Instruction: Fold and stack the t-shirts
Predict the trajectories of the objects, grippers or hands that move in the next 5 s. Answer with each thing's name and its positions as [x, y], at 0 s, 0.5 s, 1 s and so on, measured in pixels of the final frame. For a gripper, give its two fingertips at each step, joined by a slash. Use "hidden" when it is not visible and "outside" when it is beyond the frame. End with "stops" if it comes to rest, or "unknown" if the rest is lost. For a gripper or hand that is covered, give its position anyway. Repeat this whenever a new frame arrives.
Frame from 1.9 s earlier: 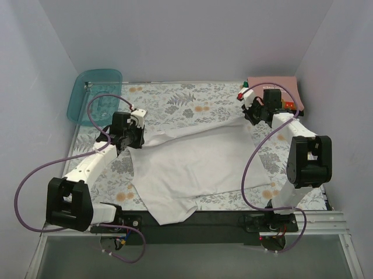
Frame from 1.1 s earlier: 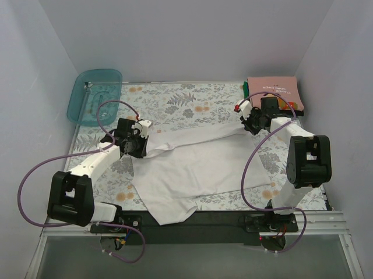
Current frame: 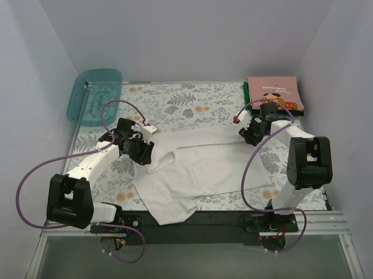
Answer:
white t-shirt: [194, 166] [194, 166] [194, 166] [191, 157] [189, 148] [186, 141] stops
robot's left gripper: [150, 163]/[154, 162] [163, 147]/[164, 146] [176, 159]/[178, 159] [146, 148]/[150, 147] [141, 140]/[144, 138] [139, 121]/[144, 118] [141, 154]/[145, 153] [139, 168]/[144, 168] [138, 168]/[143, 168] [144, 185]/[149, 186] [147, 190]/[151, 193]
robot's right gripper: [247, 142]/[251, 135] [240, 124]/[242, 122] [237, 132]/[238, 131] [235, 134]/[238, 131] [237, 136]/[241, 130] [229, 120]/[239, 110] [240, 153]/[245, 145] [247, 166]/[250, 157] [249, 168]/[252, 161] [251, 163]/[251, 163] [251, 162]/[251, 162]

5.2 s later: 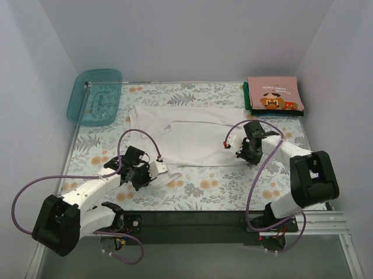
white t-shirt: [186, 141] [186, 145] [189, 140] [190, 137] [189, 134] [189, 133] [189, 133] [189, 133] [189, 133] [189, 140] [188, 155]
robot's left gripper: [149, 190]/[149, 190] [146, 189]/[146, 189] [144, 161]/[144, 161] [147, 135]/[147, 135] [147, 128]/[147, 128] [145, 125]/[145, 125] [144, 125]/[144, 125] [140, 125]/[144, 125] [142, 142]/[147, 140] [141, 142]/[144, 140] [146, 110]/[149, 108]
robot's right gripper: [251, 162]/[251, 162] [254, 163]/[254, 163] [254, 154]/[254, 154] [249, 139]/[249, 139] [250, 133]/[250, 133] [248, 130]/[248, 130] [247, 125]/[247, 125] [245, 131]/[250, 120] [243, 135]/[245, 132] [244, 156]/[245, 154] [221, 162]/[222, 159]

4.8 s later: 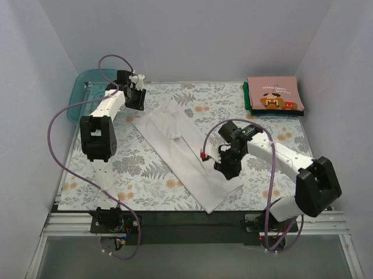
white t-shirt: [188, 155] [189, 155] [183, 141] [180, 134] stops
robot's left gripper: [143, 110]/[147, 108] [159, 134]/[159, 134] [167, 113]/[167, 113] [160, 114]/[164, 112] [157, 172]/[162, 174] [157, 184]/[162, 188] [161, 182]/[164, 186] [161, 185]/[162, 187] [160, 185]/[160, 185] [156, 189]/[159, 193] [158, 190]/[161, 194]
robot's right gripper: [227, 179]/[227, 175] [220, 166]/[220, 164] [206, 176]/[208, 172] [195, 153]/[198, 146] [199, 182]/[199, 174] [198, 186]/[199, 177] [197, 183]/[197, 175] [196, 179]/[197, 177] [200, 180]/[200, 180] [202, 188]/[202, 178] [199, 185]/[199, 172]

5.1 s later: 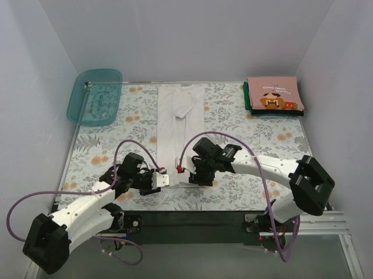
white t-shirt: [181, 137] [181, 137] [182, 139] [183, 140] [183, 134] [183, 127] [183, 125] [183, 125] [183, 125] [183, 126] [184, 129]
robot's left gripper: [159, 190]/[161, 194] [159, 191]/[162, 196] [161, 192]/[161, 192] [162, 190]/[162, 190] [164, 156]/[164, 156] [166, 127]/[166, 127] [158, 129]/[161, 130] [161, 159]/[164, 162] [162, 159]/[165, 163] [163, 155]/[163, 155] [162, 159]/[162, 159]
robot's right gripper: [199, 185]/[199, 173] [200, 189]/[200, 179] [199, 183]/[199, 183] [206, 188]/[206, 188] [205, 158]/[205, 158] [204, 129]/[204, 128] [208, 123]/[211, 109] [201, 159]/[202, 149] [202, 158]/[202, 153] [205, 155]/[205, 155] [208, 154]/[208, 154]

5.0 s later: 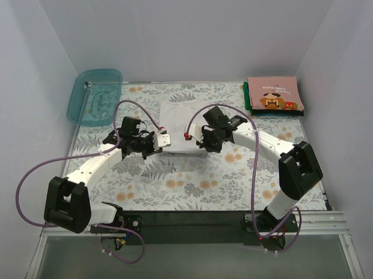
white t-shirt: [184, 127] [183, 156] [185, 152] [188, 160] [188, 166] [188, 162] [188, 161] [189, 159] [192, 150] [192, 145] [191, 147]
robot's left gripper: [163, 156]/[163, 156] [159, 181]/[159, 181] [166, 137]/[166, 137] [169, 143]/[169, 143] [167, 149]/[167, 149] [165, 142]/[169, 142] [170, 141]/[174, 136] [174, 143]/[177, 135] [176, 140]/[180, 126] [182, 156]/[185, 142] [178, 157]/[181, 143]
robot's right gripper: [208, 150]/[208, 150] [207, 174]/[207, 174] [204, 137]/[204, 137] [206, 139]/[206, 139] [206, 146]/[206, 146] [206, 140]/[209, 132] [197, 138]/[202, 132] [196, 140]/[201, 140] [197, 133]/[204, 131] [197, 154]/[201, 159] [204, 147]/[208, 148]

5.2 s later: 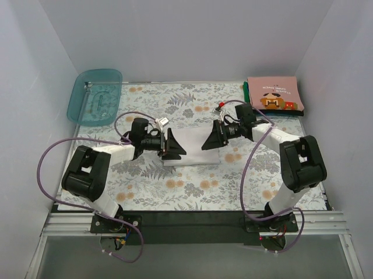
robot's left gripper: [183, 158]/[186, 145] [177, 162]/[180, 149] [189, 158]/[193, 146] [193, 156]/[198, 144] [175, 127]/[177, 116] [169, 126]/[170, 117] [180, 114]/[187, 114] [208, 163]/[212, 167] [211, 164]/[213, 167] [212, 164]/[212, 164] [215, 155]/[215, 155]
robot's right gripper: [202, 148]/[206, 148] [202, 159]/[206, 163] [210, 143]/[214, 142] [214, 140]/[220, 142] [204, 125]/[210, 126] [201, 125]/[208, 126] [211, 100]/[222, 96] [227, 132]/[238, 136] [224, 139]/[232, 146] [219, 143]/[225, 151] [211, 142]/[217, 150]

